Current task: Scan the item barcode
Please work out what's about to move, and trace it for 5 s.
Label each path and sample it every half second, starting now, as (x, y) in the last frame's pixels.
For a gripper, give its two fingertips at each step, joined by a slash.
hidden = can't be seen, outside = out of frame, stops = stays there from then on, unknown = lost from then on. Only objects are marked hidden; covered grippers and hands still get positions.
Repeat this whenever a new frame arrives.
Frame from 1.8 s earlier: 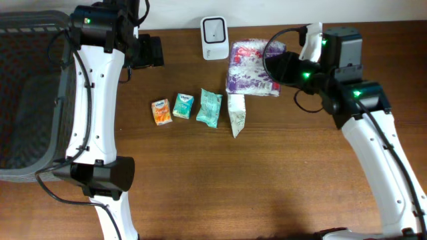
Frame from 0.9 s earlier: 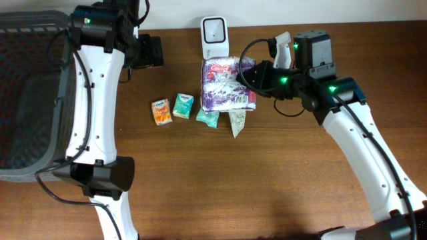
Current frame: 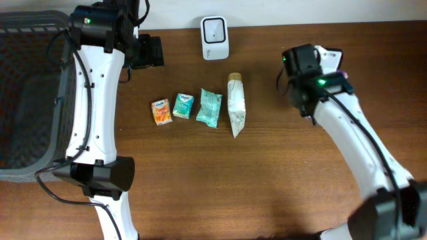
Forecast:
purple and red soft pack: (324, 95) (308, 115) (290, 113) (282, 108) (246, 52) (220, 24) (322, 33) (370, 75) (374, 80) stops
robot's right gripper: (331, 90)/(332, 90) (275, 100)/(302, 99) (313, 98)/(336, 107) (289, 110)/(290, 110) (240, 13)/(240, 13) (229, 30)/(229, 30) (330, 38)/(330, 38) (381, 55)/(384, 79) (325, 51)/(343, 71) (223, 108)/(248, 106) (235, 110)/(238, 110)

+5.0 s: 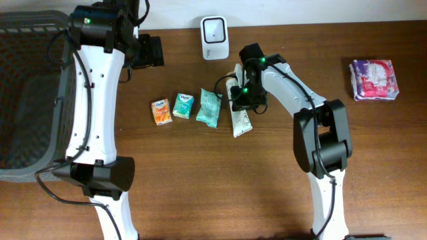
white tube with gold cap: (238, 106) (240, 109) (239, 106) (232, 83) (225, 61) (224, 58) (275, 101) (276, 115) (277, 119) (280, 121) (246, 109)
robot's right gripper: (235, 110)/(238, 110) (235, 113)/(246, 112) (235, 112)/(242, 112) (220, 74)/(220, 74) (219, 58)/(219, 58) (219, 58)/(220, 58) (278, 99)/(279, 99) (269, 121)/(280, 120) (276, 109)/(301, 111) (270, 123)/(289, 127) (244, 96)/(244, 96)

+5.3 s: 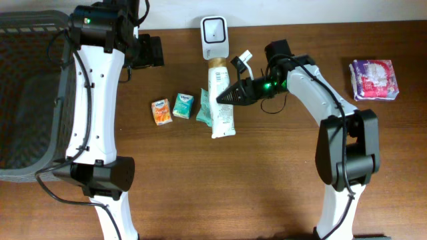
white tube with gold cap: (221, 99) (238, 103) (265, 114) (268, 113) (276, 119) (276, 119) (240, 59) (220, 44) (218, 47) (309, 53) (383, 103)
robot's right gripper: (219, 100)/(219, 100) (242, 108)/(242, 108) (289, 121)/(297, 121) (253, 116)/(264, 113) (251, 120)/(266, 117) (271, 109)/(291, 112) (240, 50)/(240, 51) (224, 29)/(224, 29) (210, 40)/(210, 40) (341, 43)/(341, 43) (393, 102)/(394, 102)

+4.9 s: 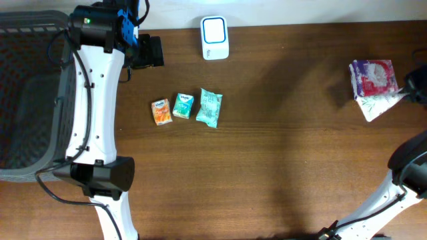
purple and red soft pack: (374, 80) (371, 74) stops
white tube with gold cap: (385, 103) (375, 103) (379, 105) (384, 107) stops
mint green wipes pouch: (209, 108) (209, 108) (209, 108) (209, 108) (209, 108) (236, 111) (248, 104) (242, 99) (268, 109) stops
robot's right gripper: (399, 94)/(400, 95) (392, 95)/(392, 97) (396, 100)/(399, 112) (263, 70)/(280, 76) (196, 107)/(220, 108) (244, 114)/(259, 115) (241, 114)/(261, 102) (241, 108)/(246, 106) (269, 110)/(279, 118) (271, 111)/(284, 113) (256, 114)/(270, 109)

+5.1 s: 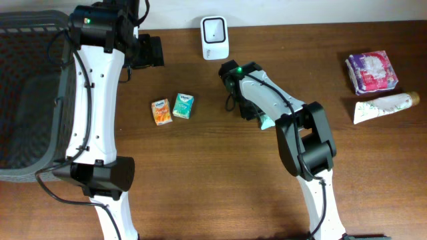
mint green wipes pouch: (268, 111) (273, 113) (277, 114) (283, 116) (288, 116) (295, 113) (288, 118) (272, 127) (273, 127) (283, 125) (270, 121)
robot's right gripper: (261, 115)/(275, 111) (255, 105)/(255, 105) (264, 106)/(264, 106) (288, 109)/(301, 111) (295, 100)/(317, 105) (285, 115)/(286, 115) (300, 110)/(301, 110) (254, 124)/(270, 120) (253, 126)/(271, 120) (276, 125)/(287, 121) (232, 105)/(235, 105)

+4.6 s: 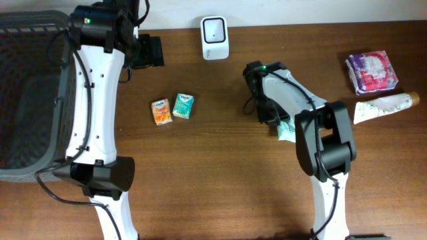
mint green wipes pouch: (286, 124) (266, 120) (254, 118) (247, 89) (232, 61) (243, 74) (274, 105) (280, 113) (259, 77) (246, 52) (240, 39)
robot's right gripper: (280, 124)/(286, 123) (238, 114)/(241, 116) (262, 118)/(278, 125) (251, 116)/(251, 116) (220, 60)/(220, 60) (297, 98)/(297, 98) (259, 126)/(278, 118) (272, 111)/(290, 107) (266, 101)/(266, 101) (218, 18)/(219, 18) (248, 44)/(248, 44)

